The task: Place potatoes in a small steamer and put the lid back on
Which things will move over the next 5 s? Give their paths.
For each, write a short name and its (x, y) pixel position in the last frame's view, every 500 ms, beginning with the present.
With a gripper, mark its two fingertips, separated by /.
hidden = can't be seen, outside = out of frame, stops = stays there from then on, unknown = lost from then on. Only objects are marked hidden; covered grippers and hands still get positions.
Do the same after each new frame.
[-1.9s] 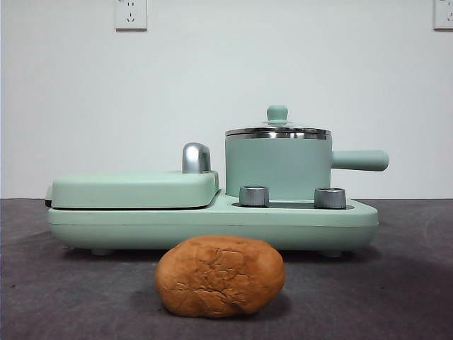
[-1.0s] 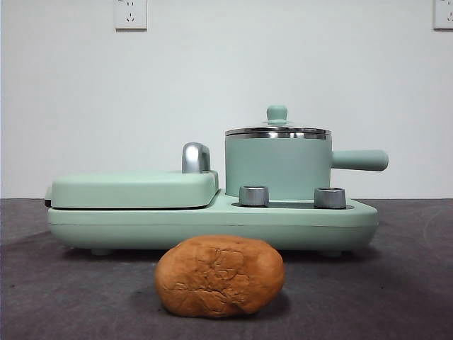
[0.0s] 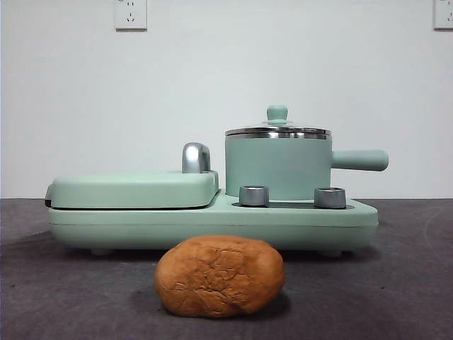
left gripper: outside outside outside outside (198, 38)/(225, 22) (245, 66)/(272, 56) (261, 97)/(289, 91) (264, 114)/(291, 109) (266, 119)/(292, 115) (276, 119)/(291, 116) (282, 118)/(290, 116)

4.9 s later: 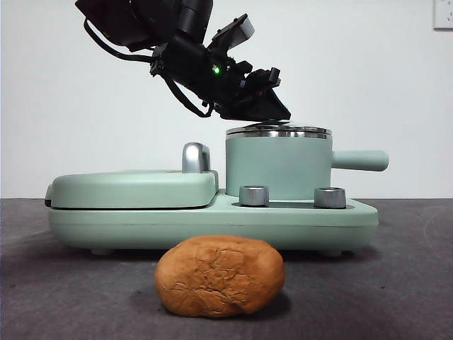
glass lid with green knob: (278, 125) (277, 125) (276, 118) (268, 85) (237, 43) (182, 25) (122, 22) (86, 17) (79, 14) (78, 17) (77, 19)
brown potato: (219, 276) (219, 276) (219, 276) (219, 276) (219, 276) (219, 276) (219, 276) (219, 276) (219, 276) (226, 278) (300, 204)
left gripper: (282, 118)/(290, 116) (282, 117)/(289, 115) (281, 109)/(288, 108) (273, 71)/(281, 69) (242, 25)/(249, 22) outside (101, 4)/(112, 1) outside outside outside (79, 1)/(91, 0)
right gripper: outside outside outside outside outside (420, 28)/(434, 37) (374, 78)/(389, 89) (301, 144)/(316, 147) (245, 225)/(266, 217) (245, 268)/(267, 252) (319, 195)/(357, 189)

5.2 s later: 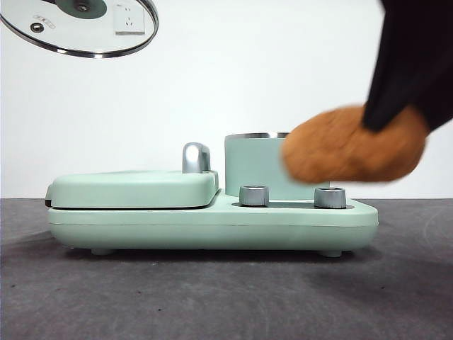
glass lid with green knob: (77, 18) (79, 23) (77, 26) (76, 28) (75, 30) (75, 30) (77, 29) (100, 21) (173, 19) (222, 47) (255, 73)
brown potato: (355, 144) (340, 53) (301, 94) (286, 118) hidden hidden hidden hidden hidden hidden hidden
left gripper: (79, 1)/(91, 0) (81, 4)/(92, 2) (79, 8)/(90, 5) (77, 9)/(89, 7) (76, 11)/(88, 8) (76, 11)/(88, 8) (79, 10)/(90, 7) outside (176, 3)/(185, 1) (225, 25)/(233, 23) (259, 59)/(266, 56)
right gripper: (371, 127)/(422, 132) (343, 35)/(388, 43) (301, 83)/(332, 85) (283, 123)/(308, 123) (283, 119)/(306, 121) (293, 62)/(323, 68) (381, 10)/(400, 19) outside outside outside outside

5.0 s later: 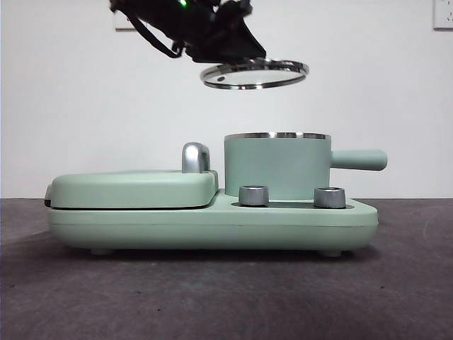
glass lid with green knob: (254, 72) (265, 106) (276, 118) (277, 123) (277, 124) stops
left gripper: (258, 57)/(265, 55) (269, 94)/(276, 92) (280, 109)/(287, 106) (281, 115)/(288, 112) (282, 117)/(289, 114) (283, 118)/(291, 116) (271, 119)/(295, 115) (241, 84)/(269, 70) (157, 61)/(187, 40) (63, 73)/(96, 53) (27, 58)/(46, 46)

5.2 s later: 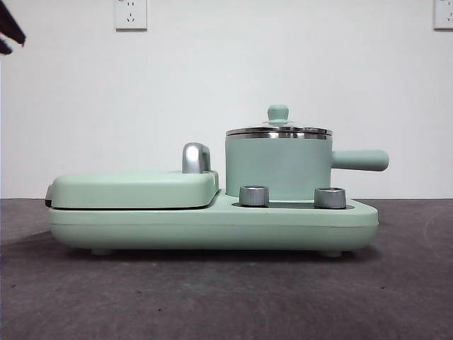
left gripper: (11, 52)/(24, 43) (12, 50)/(15, 47) (9, 50)/(12, 46) outside outside outside outside outside outside outside outside

